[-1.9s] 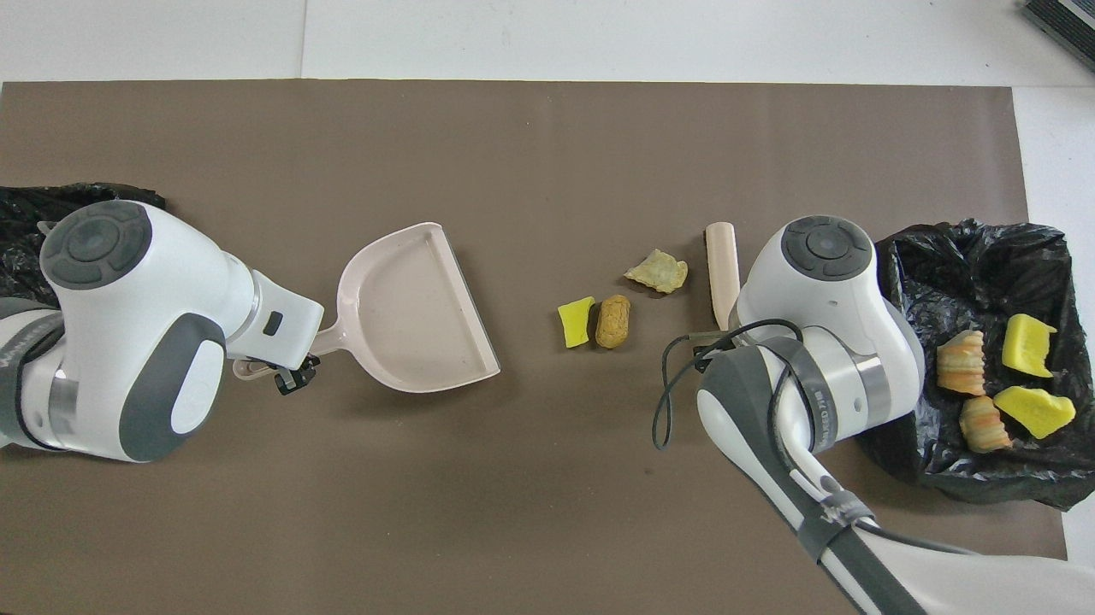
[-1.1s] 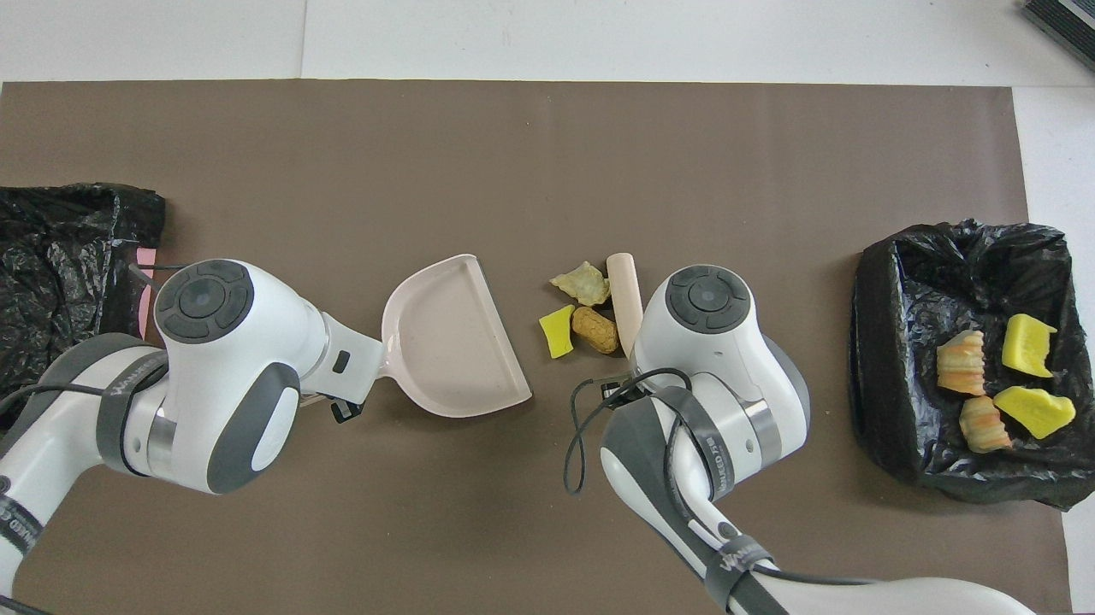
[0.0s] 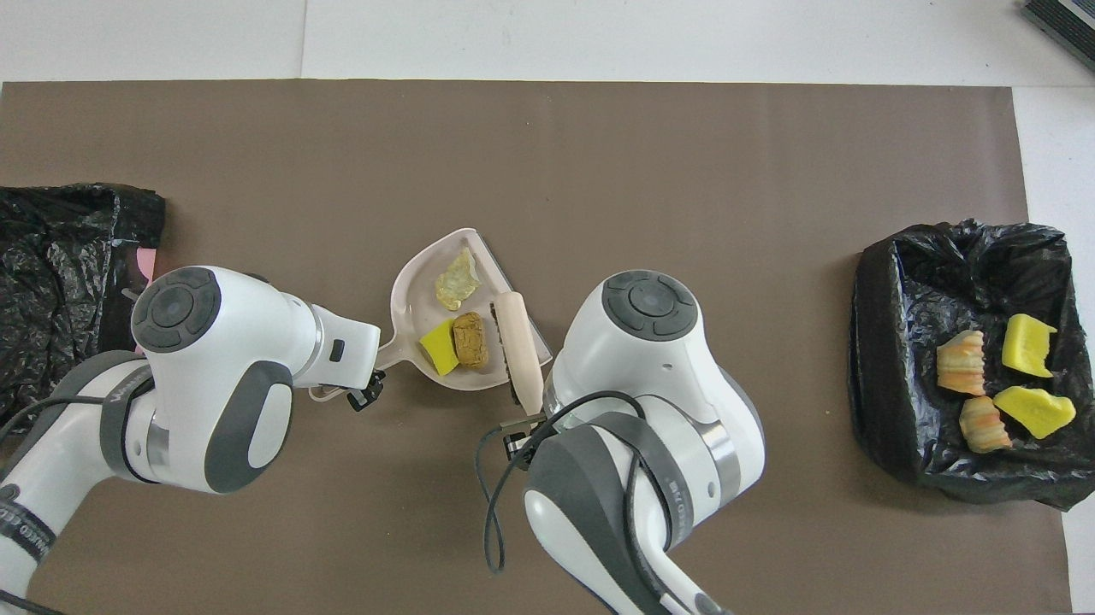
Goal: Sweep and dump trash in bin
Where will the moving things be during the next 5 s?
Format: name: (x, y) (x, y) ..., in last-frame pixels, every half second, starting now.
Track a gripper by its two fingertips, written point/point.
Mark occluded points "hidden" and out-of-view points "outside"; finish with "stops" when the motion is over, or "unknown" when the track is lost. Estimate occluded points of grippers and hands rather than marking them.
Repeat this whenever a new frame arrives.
beige dustpan: (445, 318) (432, 283) (363, 240) (213, 214) (105, 249) (22, 319) hidden hidden hidden (10, 239) (64, 169)
beige hand brush: (530, 388) (559, 397) (554, 432) (508, 484) (493, 498) stops
yellow-green sponge piece: (440, 347) (424, 314) (357, 274) (216, 248) (147, 253) hidden hidden hidden (34, 316) (64, 307) (74, 304)
brown nugget: (471, 340) (455, 303) (387, 258) (245, 228) (176, 231) hidden hidden (77, 347) stops
pale yellowish food scrap: (457, 278) (432, 244) (352, 200) (201, 172) (130, 176) hidden hidden (58, 275) stops
robot's left gripper: (376, 374)/(365, 356) (367, 345)/(352, 329) (255, 297)/(236, 283) (54, 315)/(33, 304) outside outside outside outside outside outside outside
robot's right gripper: (557, 459)/(538, 463) (606, 475)/(586, 478) (558, 533)/(537, 535) (506, 564)/(487, 564) (522, 549)/(473, 550) (566, 472)/(495, 471) (669, 376)/(597, 363) (780, 313)/(703, 305) (941, 272)/(854, 283) (1038, 270)/(941, 273) (1056, 280)/(960, 274)

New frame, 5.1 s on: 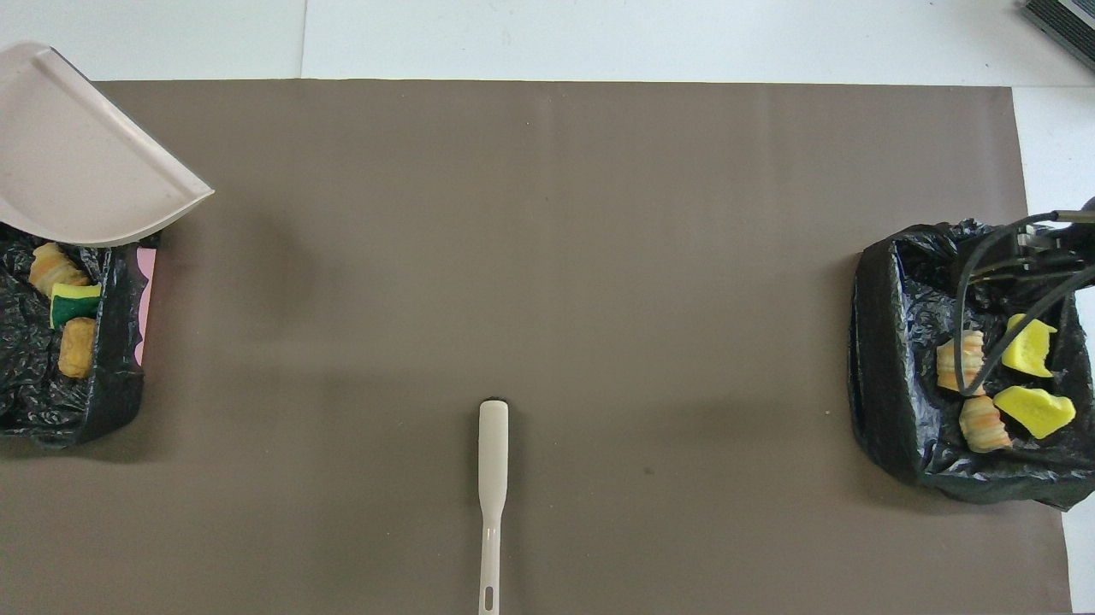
beige dustpan: (72, 159) (225, 170) (403, 174) (471, 203) (530, 228) stops
robot's left gripper: outside (191, 258)/(162, 249) (390, 261)/(363, 258) (519, 291)/(496, 290) (528, 297)/(507, 295) (531, 296)/(509, 297) (523, 275)/(461, 280) (413, 244)/(346, 256) (280, 250)/(200, 252) (212, 323)/(115, 328) (185, 340)/(92, 355)
robot's right gripper: (1055, 280)/(959, 274) (1061, 281)/(964, 276) (1061, 292)/(963, 286) (1064, 312)/(959, 309) (1061, 320)/(957, 317) (1068, 333)/(965, 328) (1068, 334)/(965, 329) (1076, 336)/(972, 331) stops

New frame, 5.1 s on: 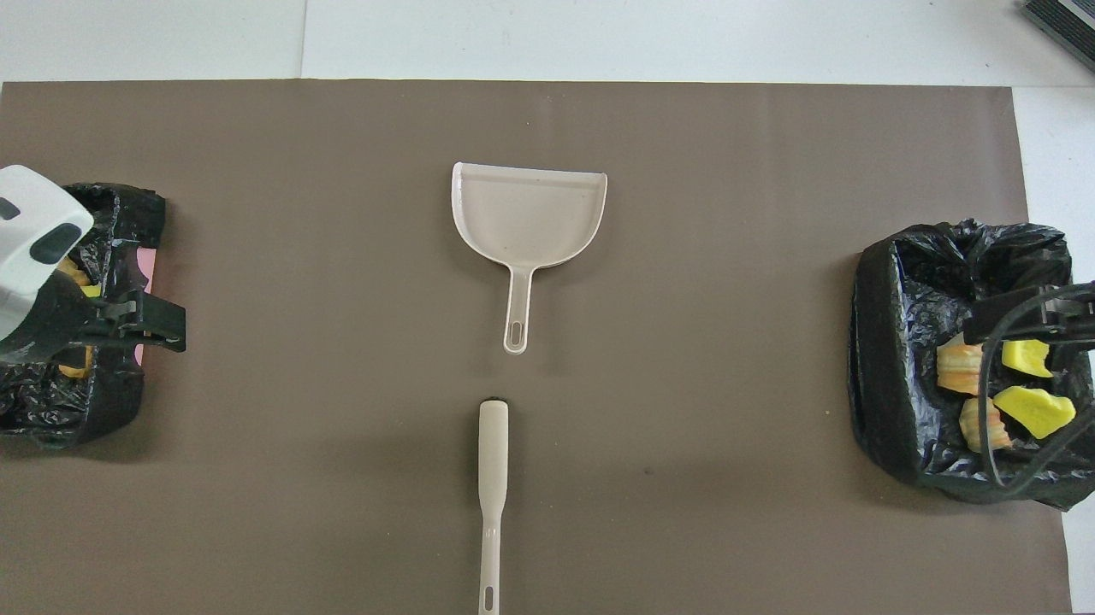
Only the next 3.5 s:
robot's left gripper: (176, 340)/(80, 356) (132, 334)/(28, 350) (101, 294)/outside (94, 287)/outside (95, 292)/outside (91, 293)/outside (89, 303)/outside (90, 308)/outside

